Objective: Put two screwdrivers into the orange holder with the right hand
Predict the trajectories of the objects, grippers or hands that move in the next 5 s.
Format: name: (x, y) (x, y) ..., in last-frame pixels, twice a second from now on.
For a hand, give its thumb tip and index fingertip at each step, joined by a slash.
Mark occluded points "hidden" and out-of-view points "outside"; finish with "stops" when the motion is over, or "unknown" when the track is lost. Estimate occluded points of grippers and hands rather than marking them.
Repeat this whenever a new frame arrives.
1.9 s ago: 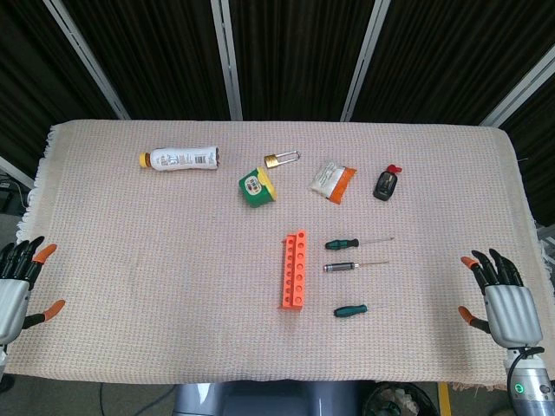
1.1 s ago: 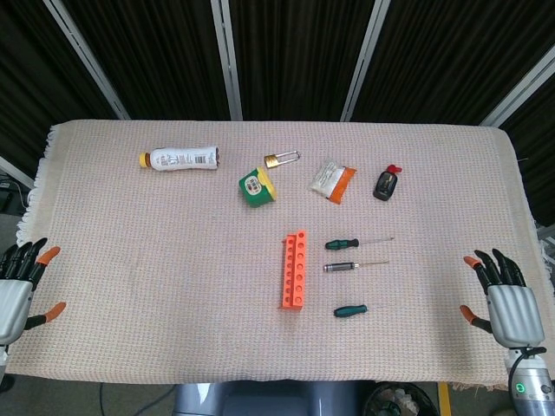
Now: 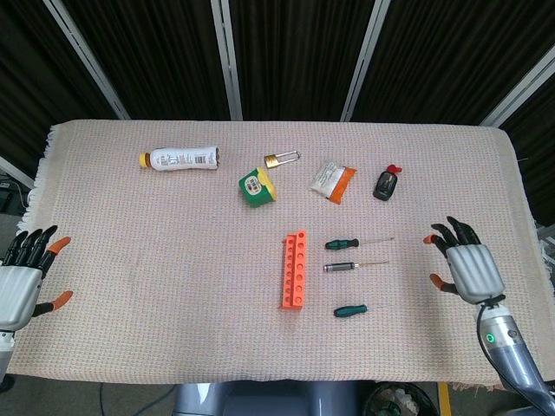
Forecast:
green and black screwdriver: (350, 244) (350, 244) (350, 244) (350, 244) (350, 244) (350, 244) (349, 244) (348, 234) (345, 225) (328, 222) (313, 220)
right robot hand: (431, 275)/(424, 241) (385, 242)/(374, 214) (365, 244)/(353, 220) (349, 247)/(338, 227) (342, 249)/(331, 233) (340, 251)/(331, 237) (339, 252)/(331, 240) (341, 239)/(336, 229) (343, 230)/(341, 217) (327, 227)/(324, 213) (313, 226)/(309, 212)

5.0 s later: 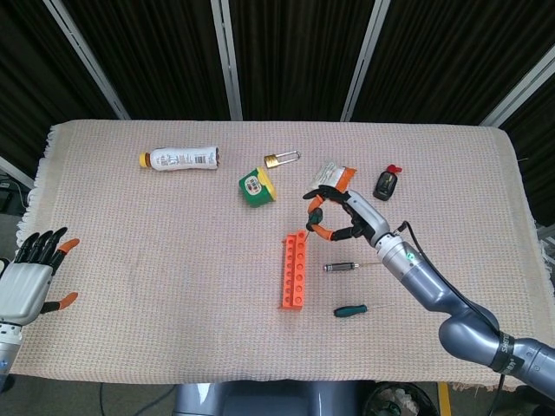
green and black screwdriver: (314, 219) (308, 223) (311, 222) (310, 228) (310, 237) (307, 242) stops
left robot hand: (77, 294)/(79, 240) (76, 294)/(78, 239) (75, 295)/(76, 241) (73, 293)/(74, 238) (75, 293)/(75, 238) (74, 294)/(74, 241) (74, 295)/(74, 241) (74, 294)/(73, 238) (73, 290)/(72, 233) stops
right robot hand: (313, 225)/(310, 211) (307, 229)/(302, 215) (310, 227)/(306, 214) (310, 233)/(306, 220) (310, 243)/(306, 230) (307, 247)/(303, 233) (306, 247)/(301, 231) (309, 256)/(304, 220) (346, 241)/(342, 211) (384, 247)/(376, 222) (388, 270)/(375, 249)

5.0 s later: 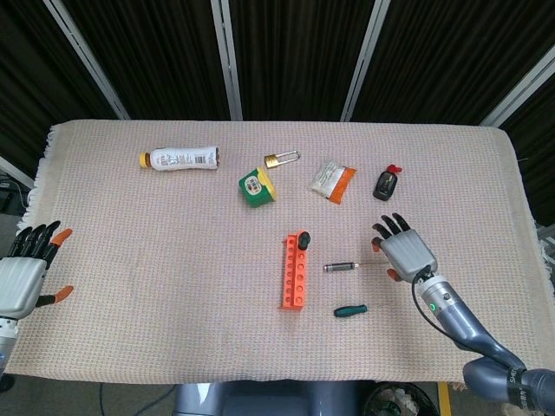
silver and black screwdriver: (348, 266) (348, 266) (348, 266) (349, 269) (349, 270) (351, 266) (360, 252) (376, 226) (384, 218) (378, 239) (360, 272)
left robot hand: (73, 287)/(72, 230) (75, 288)/(75, 231) (75, 289)/(74, 233) (75, 289)/(74, 232) (73, 289)/(72, 233) (73, 289)/(72, 233) (75, 289)/(74, 232) (77, 289)/(76, 232) (81, 291)/(81, 234) (88, 288)/(86, 231) (84, 284)/(77, 227)
right robot hand: (388, 271)/(375, 250) (362, 273)/(350, 252) (347, 277)/(334, 256) (339, 281)/(329, 268) (336, 282)/(329, 272) (341, 276)/(335, 266) (354, 259)/(349, 249) (374, 232)/(372, 220) (387, 223)/(385, 209) (385, 244)/(382, 229) (368, 276)/(363, 261)

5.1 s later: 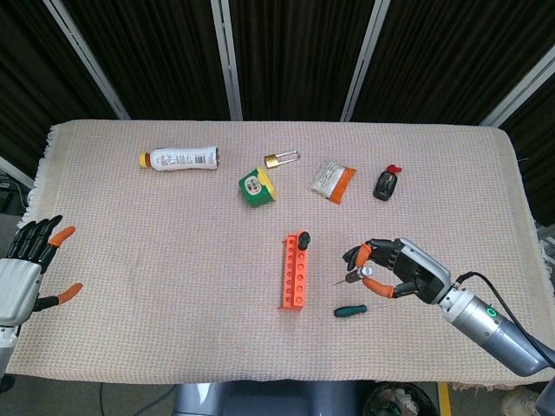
silver and black screwdriver: (356, 276) (338, 281) (321, 280) (303, 281) (300, 280) (304, 278) (307, 278) (306, 281) (305, 280) (306, 282) (305, 285)
left robot hand: (82, 284)/(75, 227) (72, 294)/(70, 237) (74, 298)/(74, 243) (76, 296)/(77, 241) (76, 296)/(76, 241) (76, 296)/(77, 241) stops
right robot hand: (363, 280)/(359, 265) (343, 285)/(339, 271) (325, 283)/(321, 270) (306, 285)/(301, 272) (303, 283)/(298, 270) (307, 282)/(302, 269) (309, 282)/(304, 269) (308, 285)/(304, 273) (308, 284)/(304, 272) (309, 286)/(304, 274) (308, 288)/(306, 277)

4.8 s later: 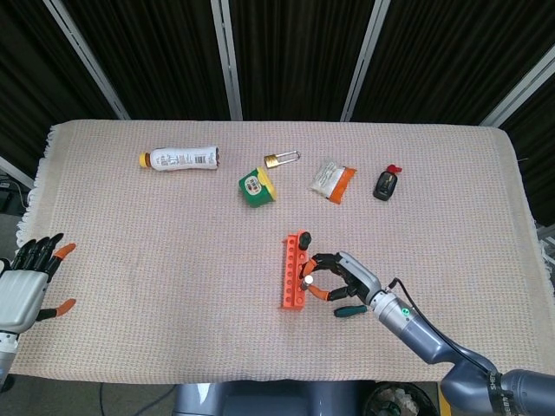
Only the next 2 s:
silver and black screwdriver: (306, 283) (303, 287) (297, 285) (293, 283) (293, 283)
right robot hand: (308, 287)/(304, 276) (308, 289)/(310, 280) (314, 286)/(316, 276) (330, 279)/(330, 262) (374, 261)/(368, 222)

